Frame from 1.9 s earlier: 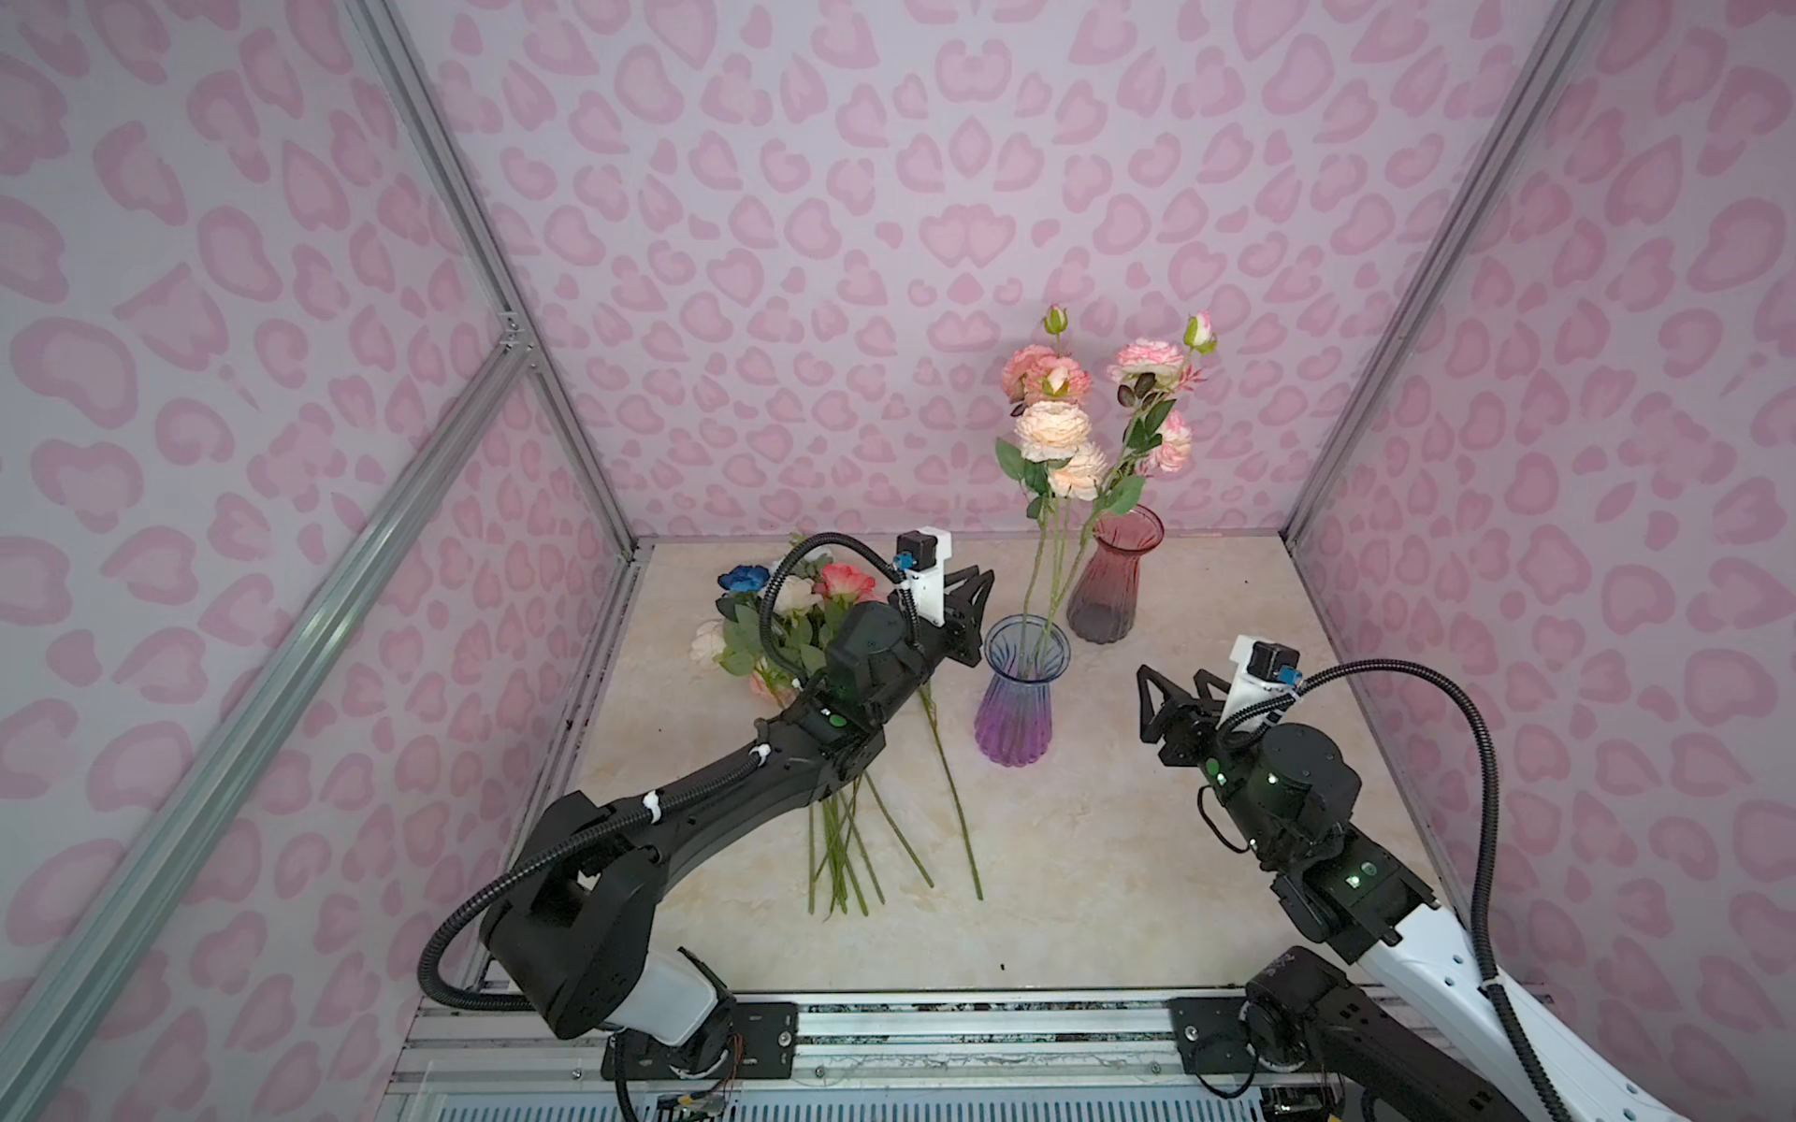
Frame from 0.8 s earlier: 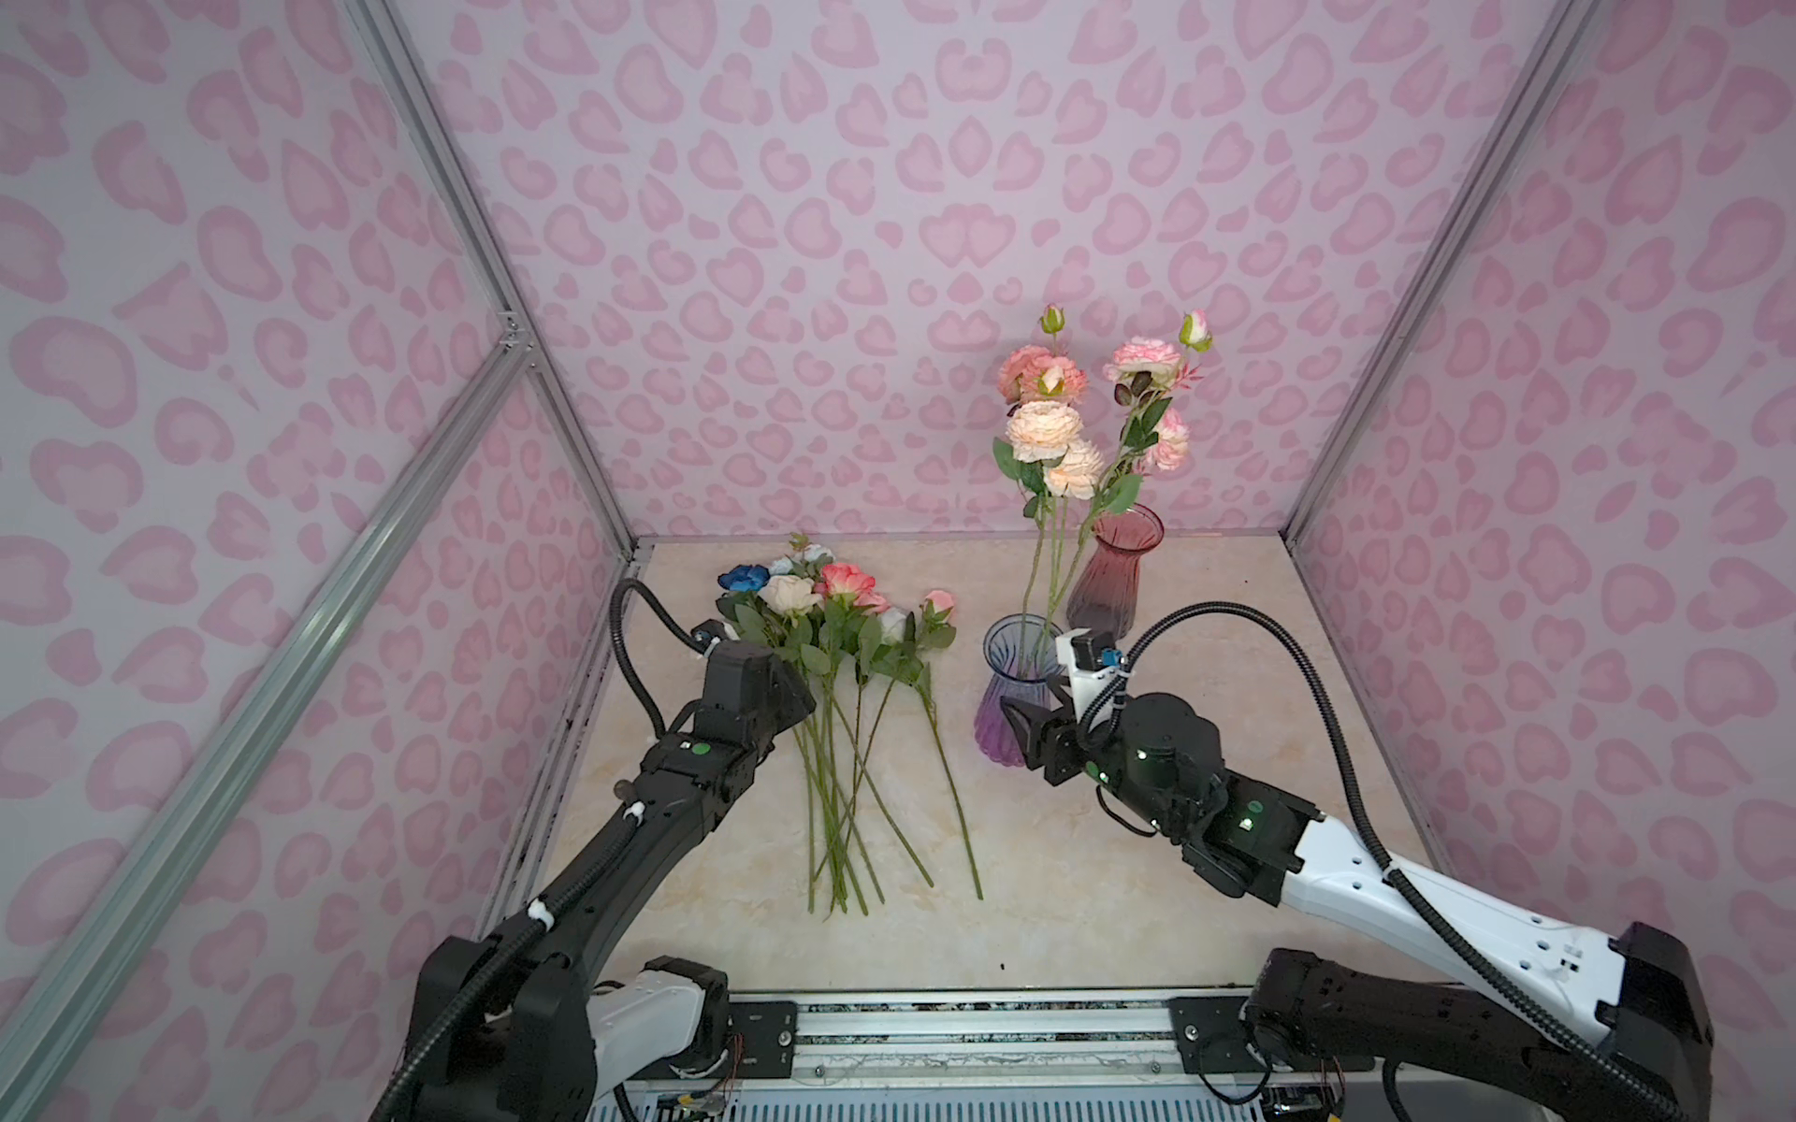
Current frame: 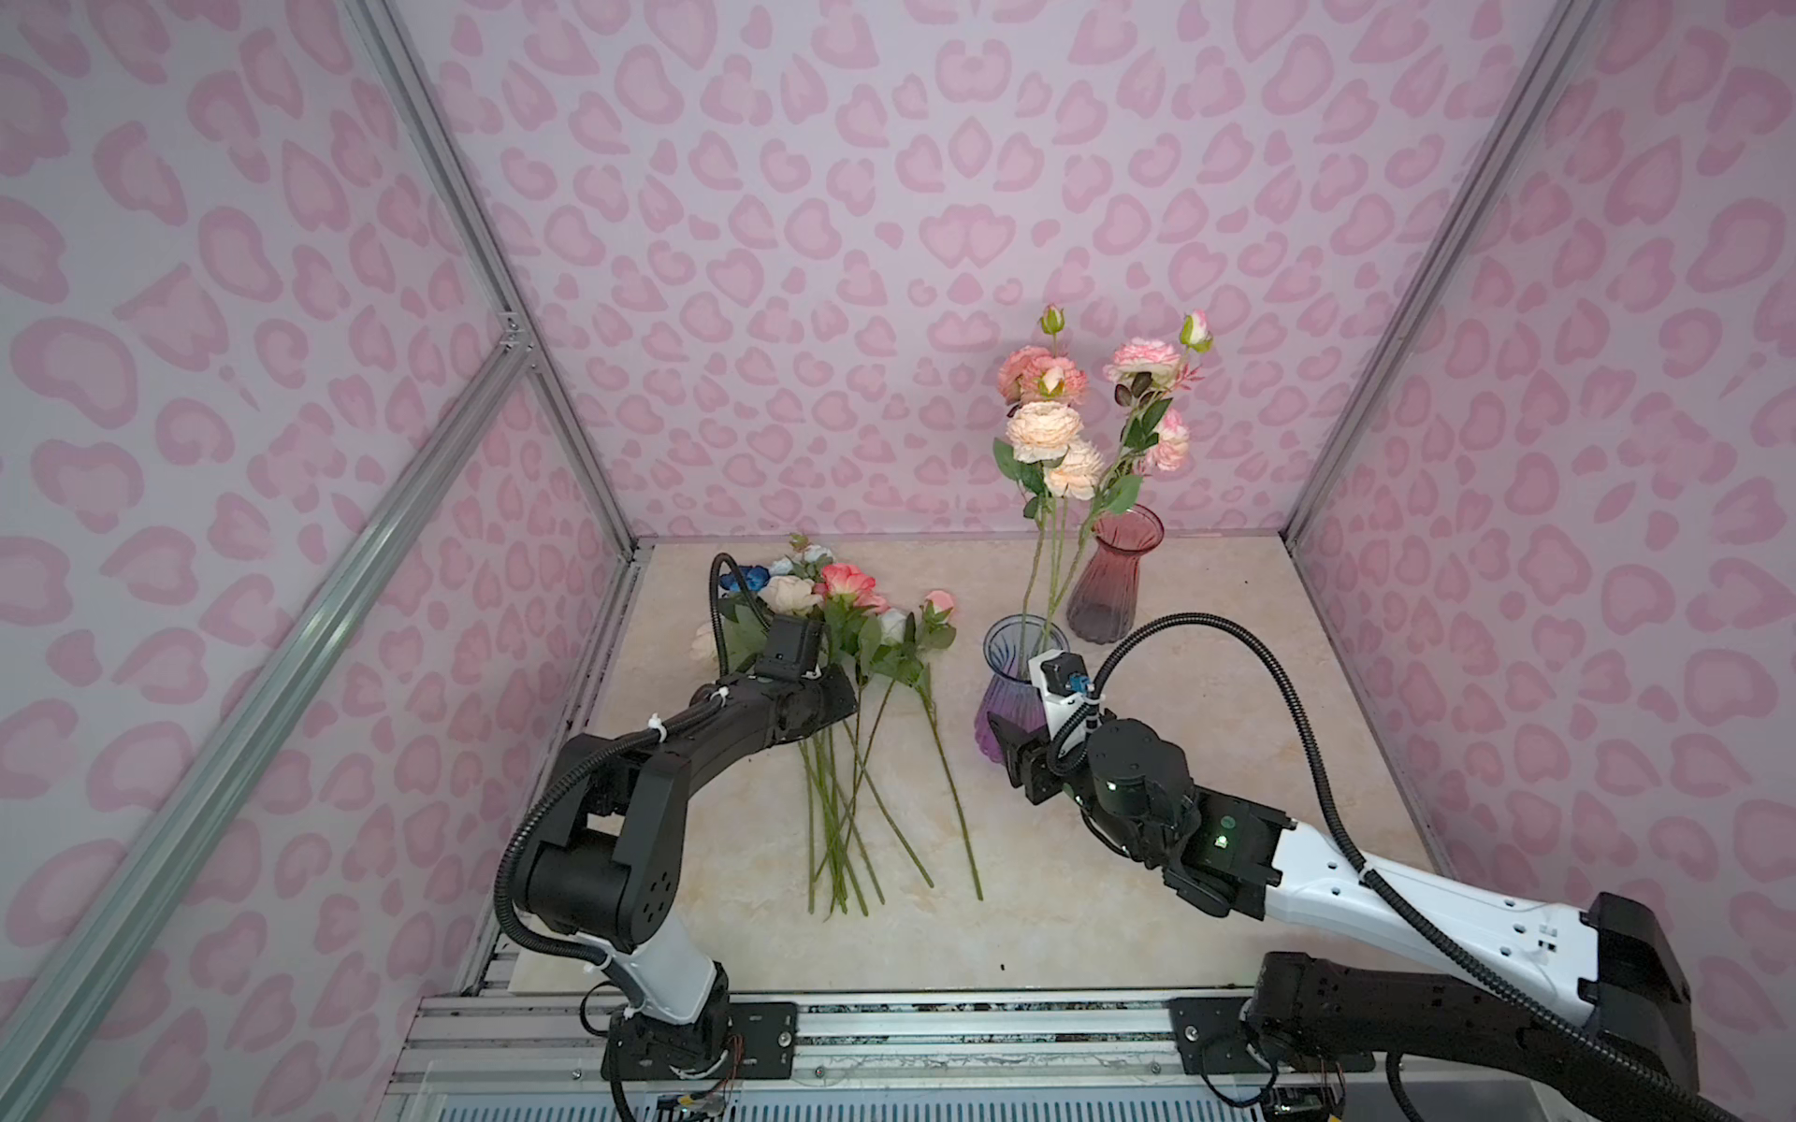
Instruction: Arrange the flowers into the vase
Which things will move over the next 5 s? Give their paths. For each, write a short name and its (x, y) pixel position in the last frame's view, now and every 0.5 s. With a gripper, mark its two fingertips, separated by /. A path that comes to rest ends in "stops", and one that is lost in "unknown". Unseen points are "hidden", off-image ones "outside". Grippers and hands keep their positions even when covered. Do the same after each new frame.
cream white rose: (836, 707) (839, 696) (821, 648) (859, 546) (932, 402) (990, 408) (1059, 462) (1087, 520) (1127, 560) (1139, 569) (1142, 569)
robot's left gripper: (830, 706)/(853, 695) (843, 697)/(845, 696) (839, 659)/(842, 658) (881, 608)/(885, 609) (964, 486)/(969, 488) (1025, 471)/(1029, 474) (1073, 524)/(1077, 526) (1081, 552)/(1090, 559) (1057, 552)/(1093, 577) (1029, 574)/(1067, 600) (917, 597)/(967, 614)
robot's right gripper: (991, 714)/(1038, 691) (1003, 707)/(1050, 685) (1010, 699)/(1058, 678) (1032, 722)/(1078, 698) (1121, 690)/(1173, 684) (1129, 685)/(1180, 683) (1128, 690)/(1178, 689) (1131, 693)/(1181, 693) (1126, 697)/(1175, 696) (1122, 696)/(1172, 694) (1110, 694)/(1156, 690)

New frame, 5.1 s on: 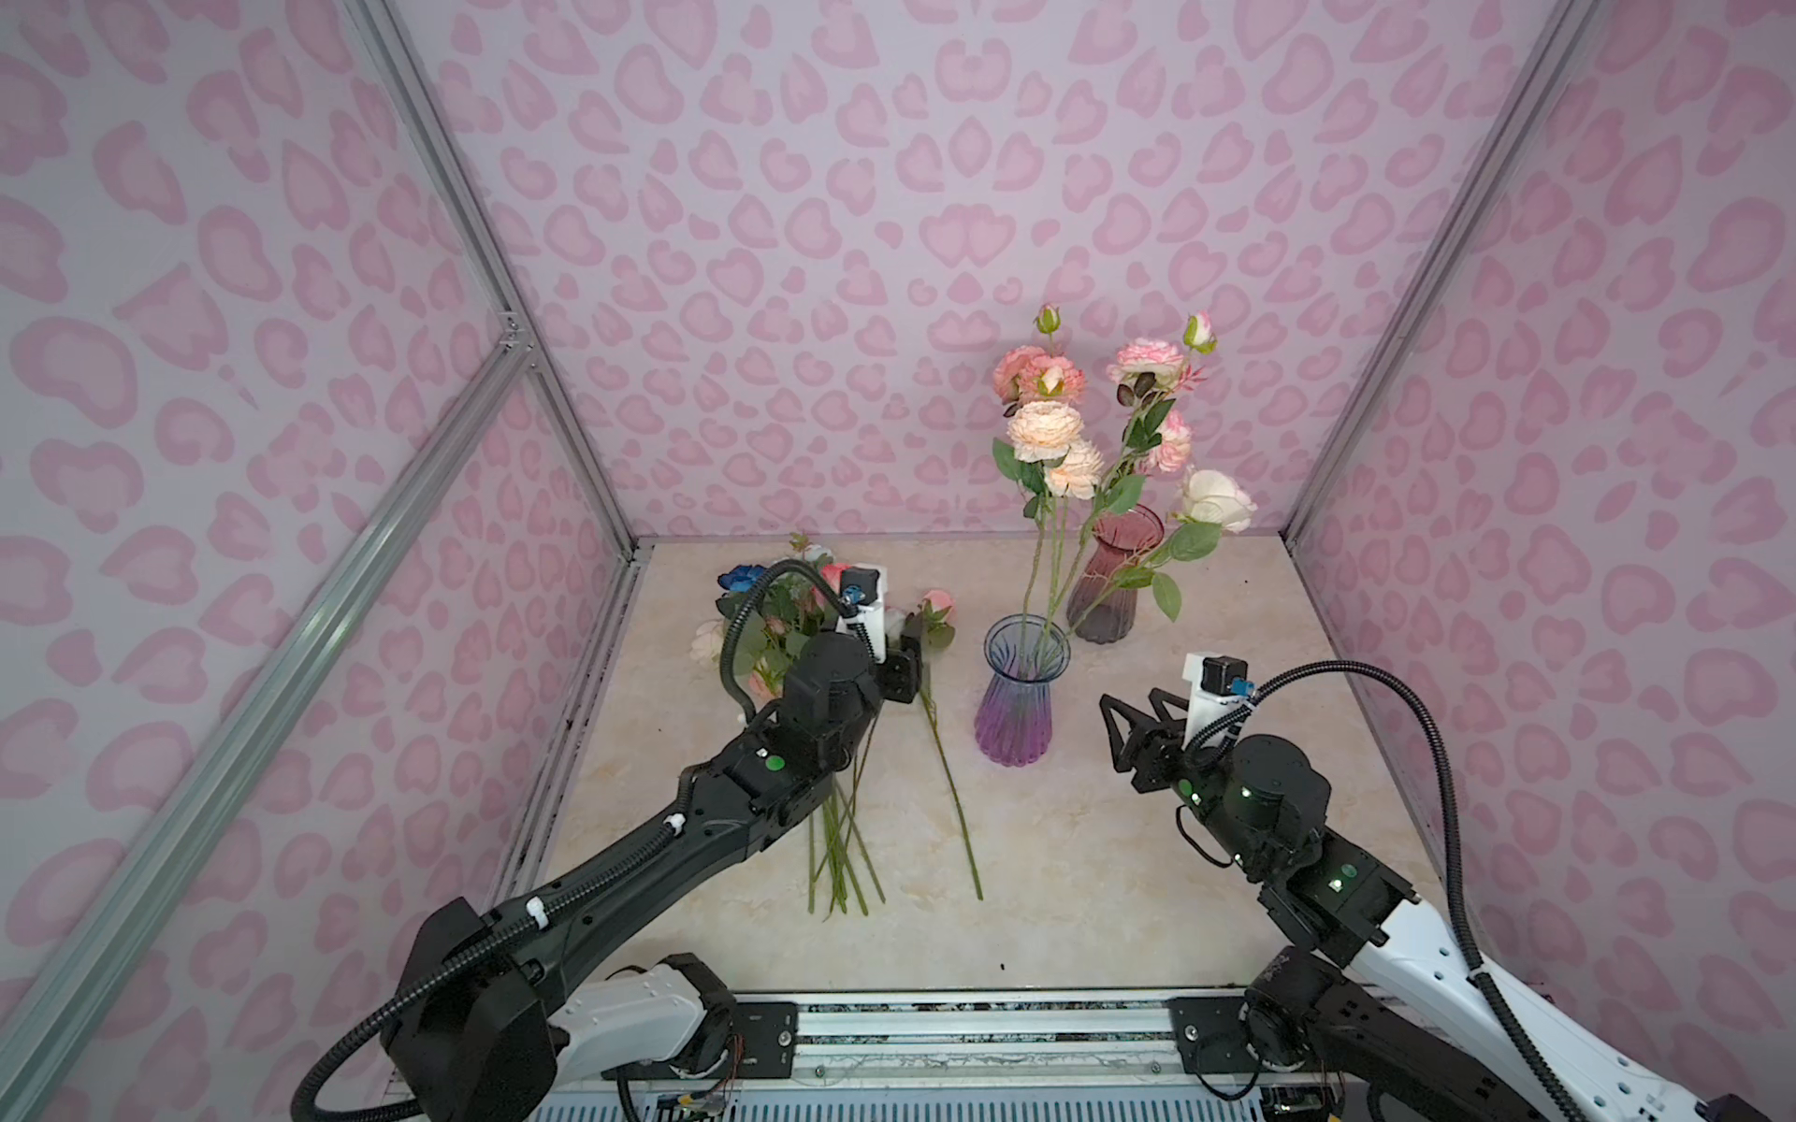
pink rosebud with long stem: (884, 718) (884, 718) (885, 718) (886, 717) (887, 716) (889, 672) (859, 555) (861, 400) (916, 306) (1034, 368) (1087, 475)
robot's left gripper: (871, 608)/(919, 616) (757, 708)/(789, 696) (831, 679)/(858, 675) (878, 699)/(895, 700) (881, 704)/(894, 706) (887, 670)/(890, 670) (858, 599)/(862, 599) (873, 491)/(878, 493) (928, 435)/(933, 437) (1021, 479)/(1025, 481) (1054, 545)/(1058, 548)
robot's right gripper: (1103, 699)/(1149, 694) (1052, 722)/(1096, 711) (1050, 707)/(1096, 698) (1052, 712)/(1098, 703) (1056, 704)/(1102, 696) (1058, 700)/(1104, 691) (1078, 697)/(1124, 688) (1085, 699)/(1131, 688) (1101, 677)/(1150, 667) (1165, 668)/(1220, 668) (1164, 676)/(1218, 678)

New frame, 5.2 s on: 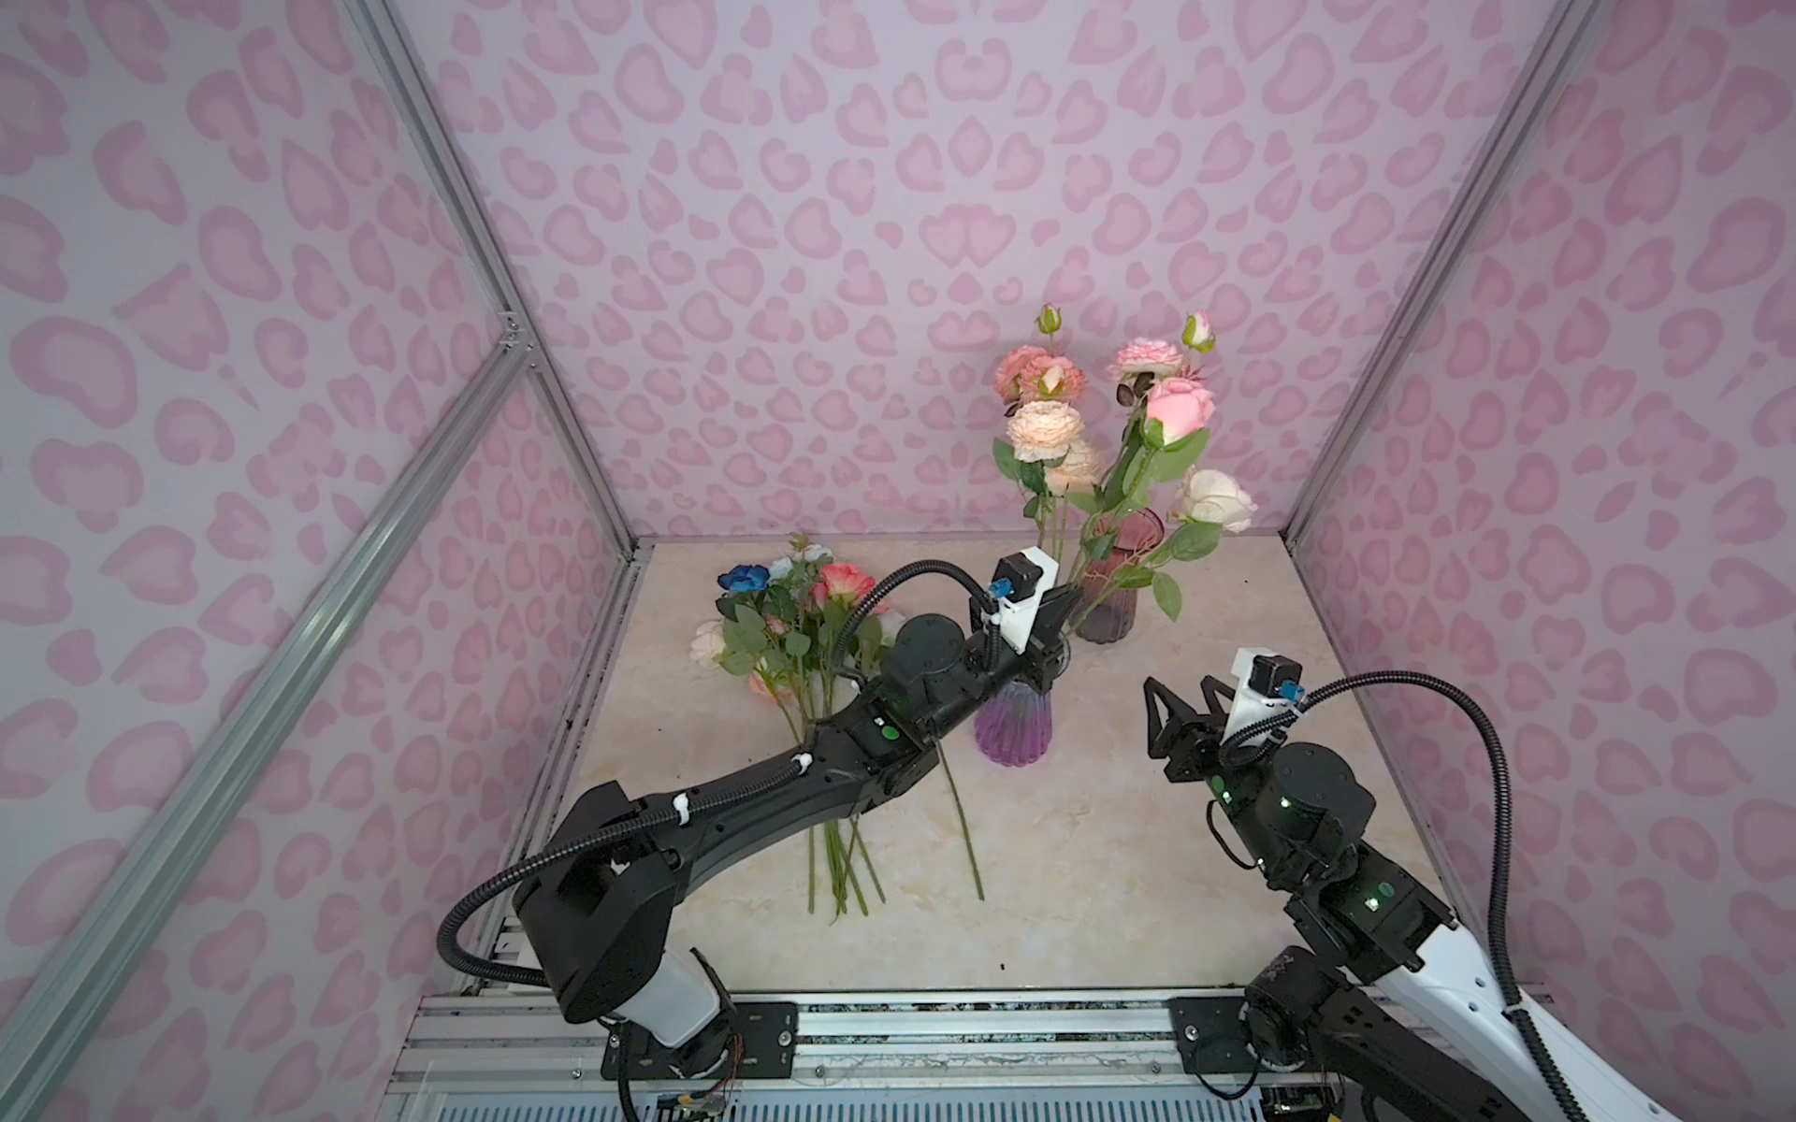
pink rosebud with long stem: (1111, 525) (1050, 571) (1043, 601) (1065, 609) (1128, 613) stops
pale blue rose: (932, 729) (932, 729) (932, 729) (932, 729) (932, 729) (932, 729) (933, 729) (930, 727) (923, 707) (904, 623) (884, 536)
robot's left gripper: (1077, 586)/(1080, 589) (1056, 613)/(1065, 620) (1029, 603)/(1062, 628) (974, 629)/(1035, 679) (898, 640)/(959, 671) (845, 668)/(881, 667) (916, 712)/(952, 709) (932, 714)/(943, 713) (932, 690)/(937, 690) (900, 655)/(904, 655) (894, 565)/(899, 566)
robot's right gripper: (1150, 681)/(1203, 680) (1143, 684)/(1195, 682) (1140, 685)/(1192, 684) (1136, 684)/(1189, 682) (1122, 677)/(1173, 675) (1120, 693)/(1166, 690) (1097, 729)/(1142, 723) (1100, 726)/(1147, 721) (1097, 712)/(1144, 706) (1090, 720)/(1136, 710) (1088, 741)/(1132, 731)

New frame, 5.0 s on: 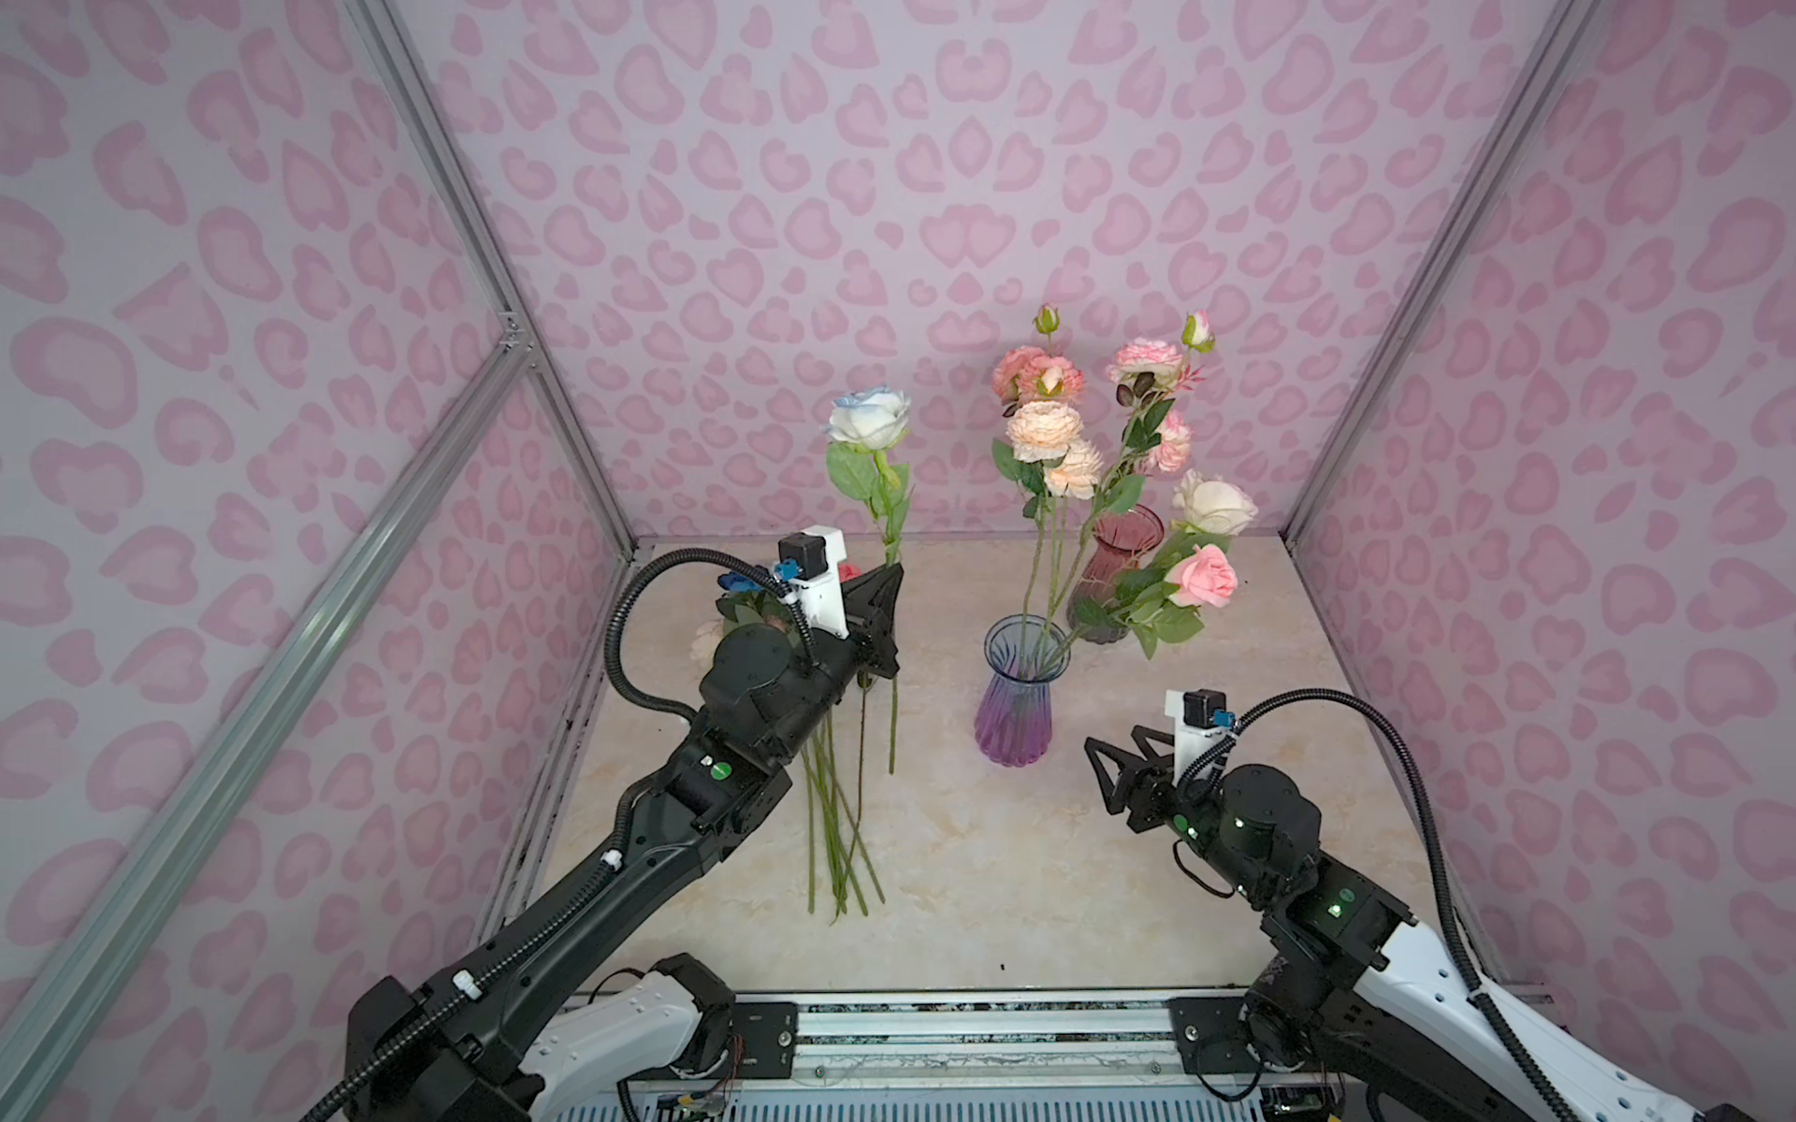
pale blue rose: (884, 536) (934, 447) (994, 455) (1002, 496) (990, 543) (973, 582) stops
robot's left gripper: (894, 565)/(899, 567) (945, 460)/(950, 462) (1020, 498)/(1025, 500) (1017, 540)/(1021, 542) (1016, 561)/(1038, 571) (976, 572)/(1047, 597) (955, 596)/(1028, 621) (955, 611)/(1026, 641) (920, 657)/(990, 686) (822, 729)/(840, 731) (842, 720)/(879, 718)

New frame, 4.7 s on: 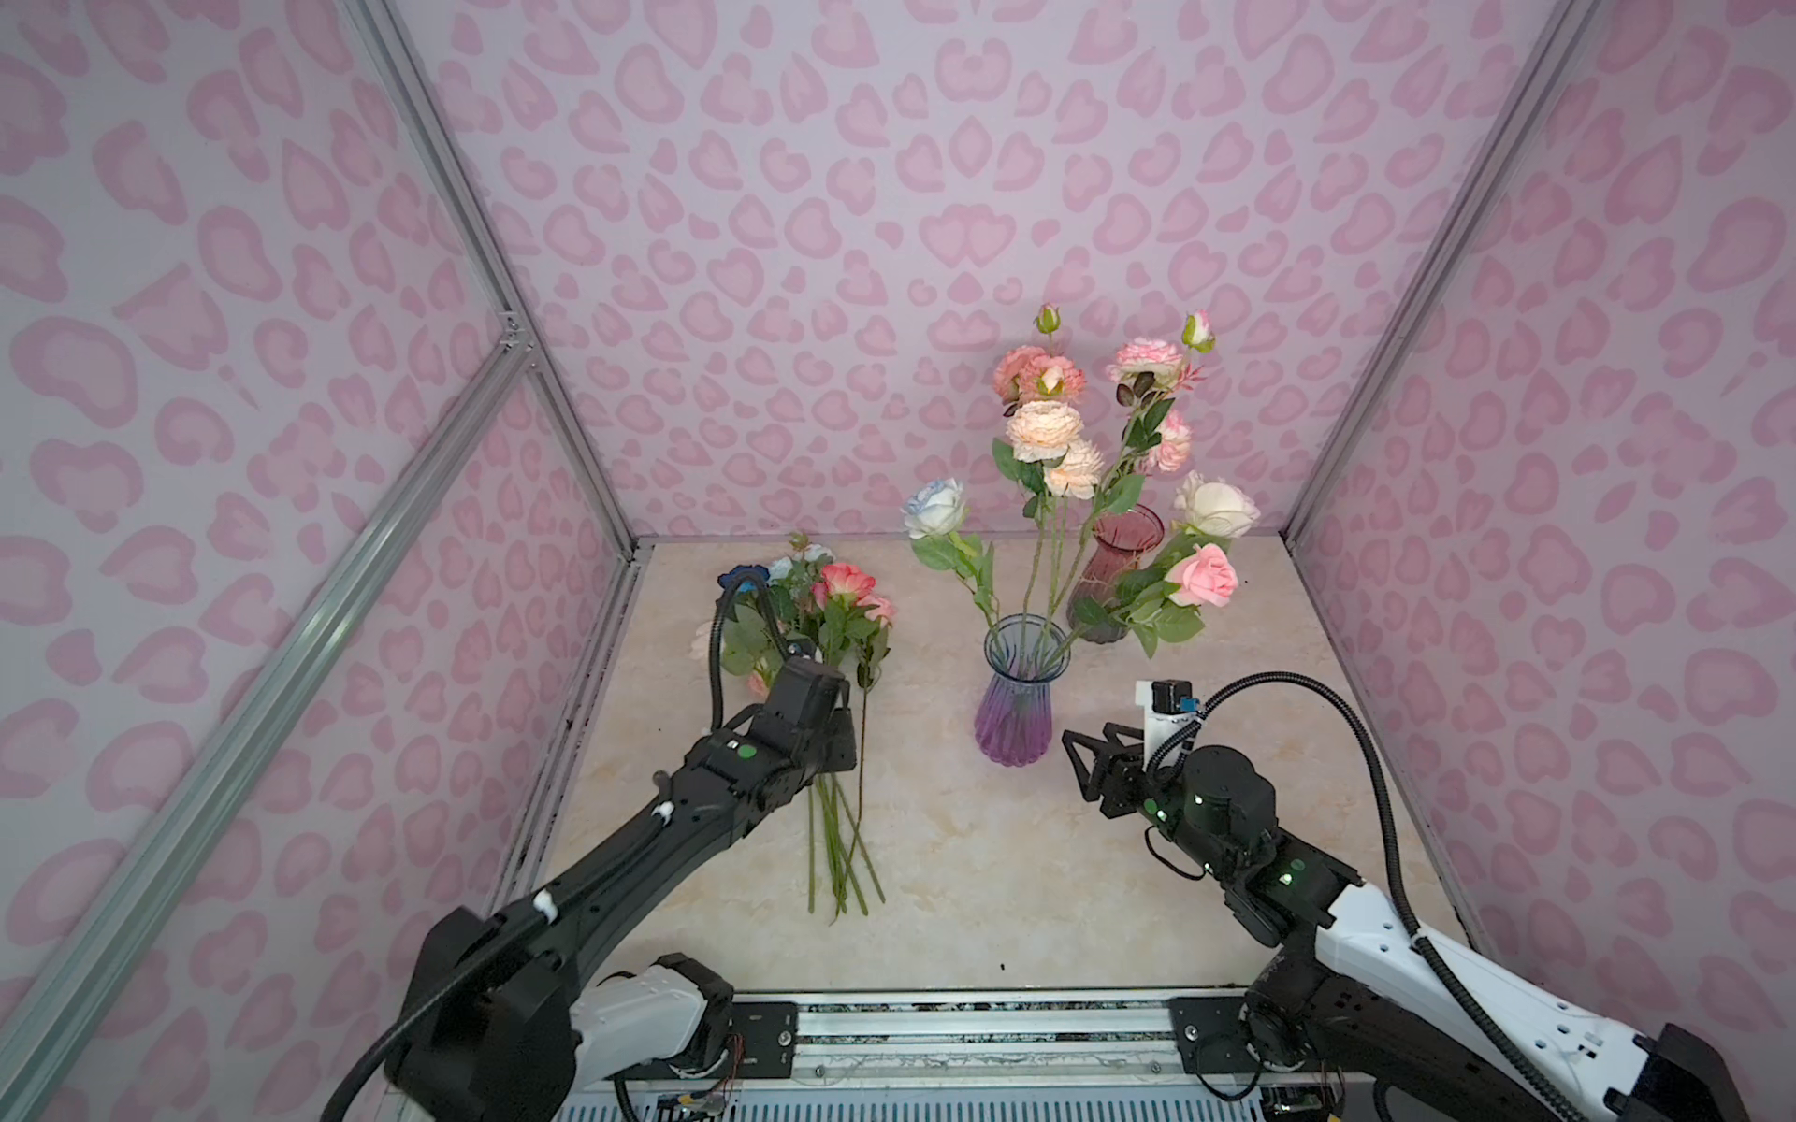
open pink rose: (859, 726) (859, 726) (862, 726) (874, 717) (848, 685) (839, 579) (845, 443) (1018, 385) (1078, 454) (1066, 513) (1064, 529)
robot's left gripper: (811, 730)/(847, 727) (860, 708)/(889, 707) (863, 702)/(876, 702) (883, 695)/(886, 695) (867, 663)/(870, 663) (785, 631)/(790, 631) (880, 520)/(885, 523) (1035, 453)/(1040, 456) (1070, 502)/(1075, 505) (1064, 550)/(1068, 552) (1062, 566)/(1066, 568)
robot's right gripper: (1066, 734)/(1105, 728) (1075, 718)/(1118, 715) (1081, 713)/(1125, 711) (1082, 702)/(1125, 700) (1095, 703)/(1137, 701) (1103, 695)/(1146, 692) (1108, 700)/(1152, 697) (1112, 704)/(1157, 701) stops

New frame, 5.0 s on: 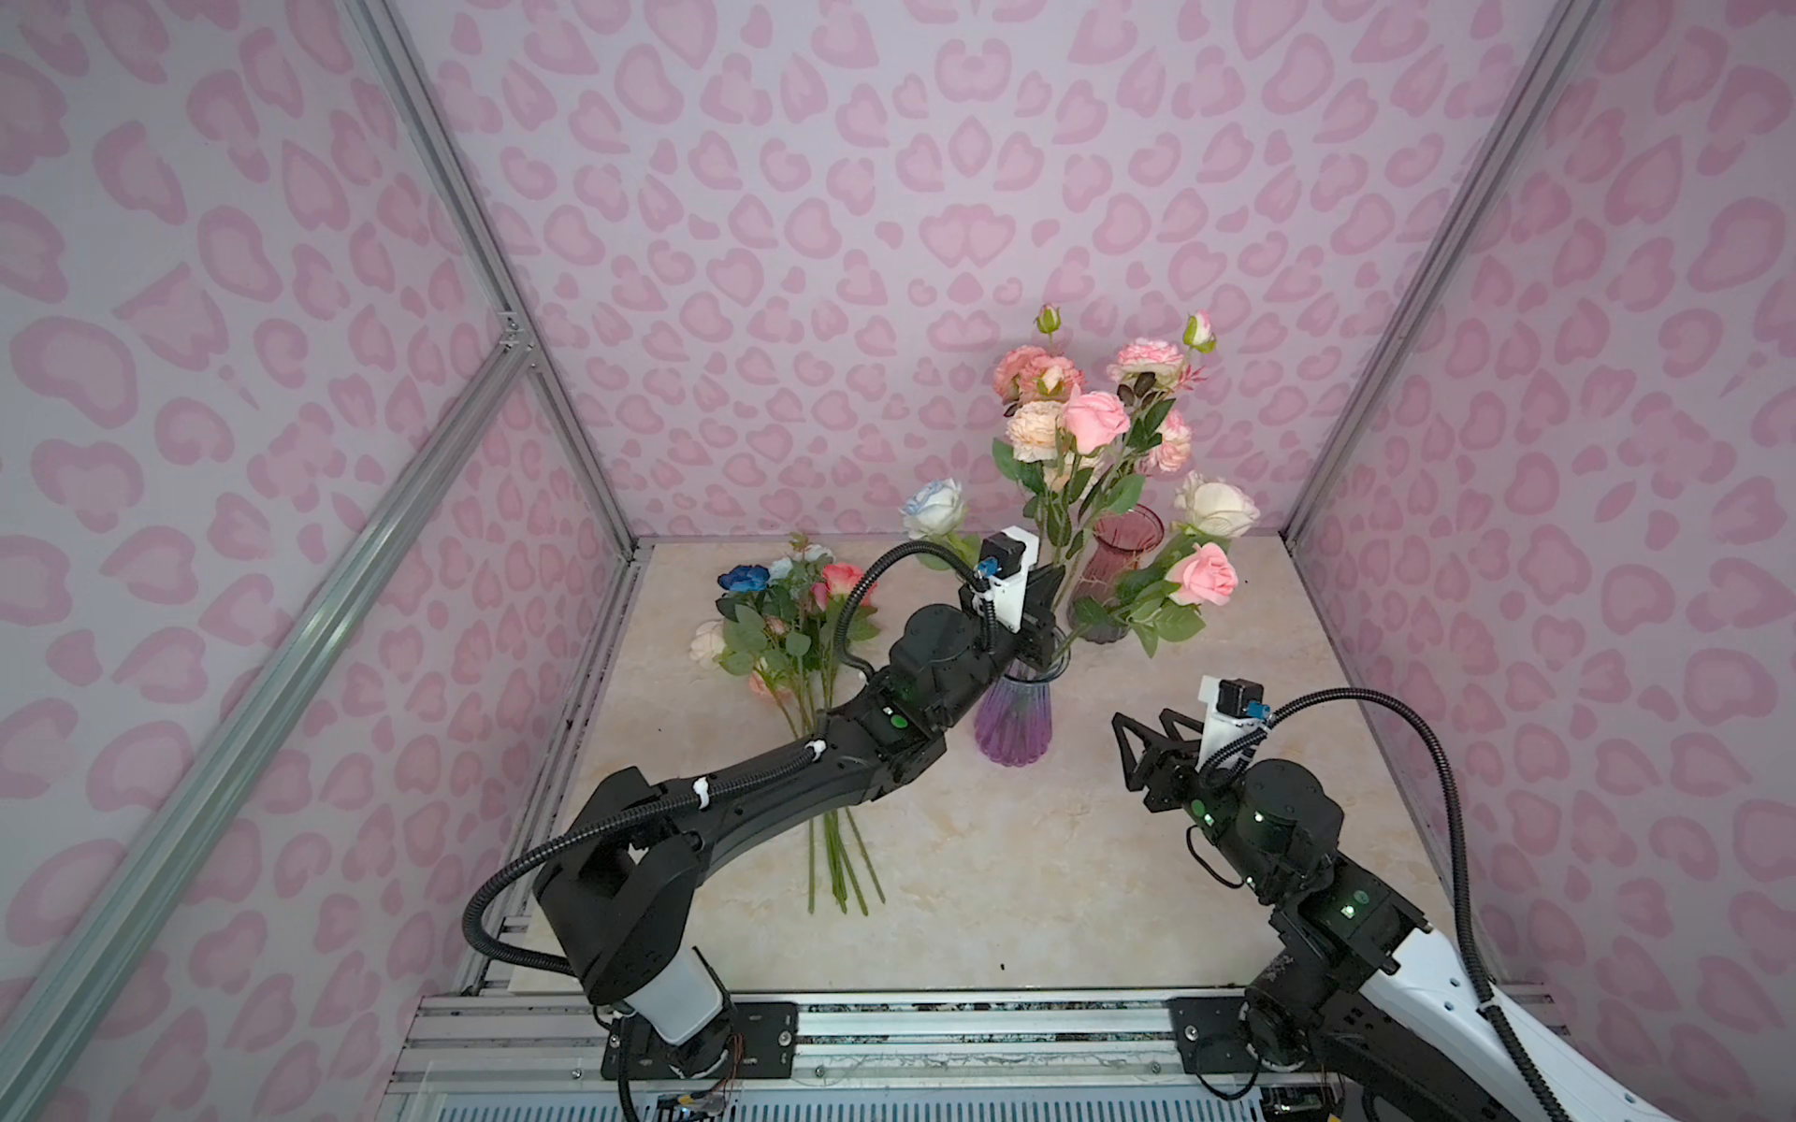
open pink rose: (1064, 530) (1085, 554) (1094, 563) (1096, 568) (1114, 592) stops
robot's left gripper: (1061, 567)/(1066, 570) (1044, 577)/(1070, 591) (1036, 569)/(1078, 588) (1023, 590)/(1068, 608) (991, 595)/(1068, 620) (954, 615)/(1026, 642) (865, 726)/(867, 726) (829, 739)/(830, 739) (802, 740)/(803, 739) stops
robot's right gripper: (1117, 717)/(1161, 714) (1118, 717)/(1162, 714) (1117, 712)/(1162, 709) (1121, 710)/(1166, 707) (1111, 703)/(1149, 699) (1105, 700)/(1144, 695) (1106, 745)/(1146, 741) (1088, 786)/(1111, 794) (1034, 777)/(1054, 782) (1025, 763)/(1046, 768) (1014, 755)/(1037, 758)

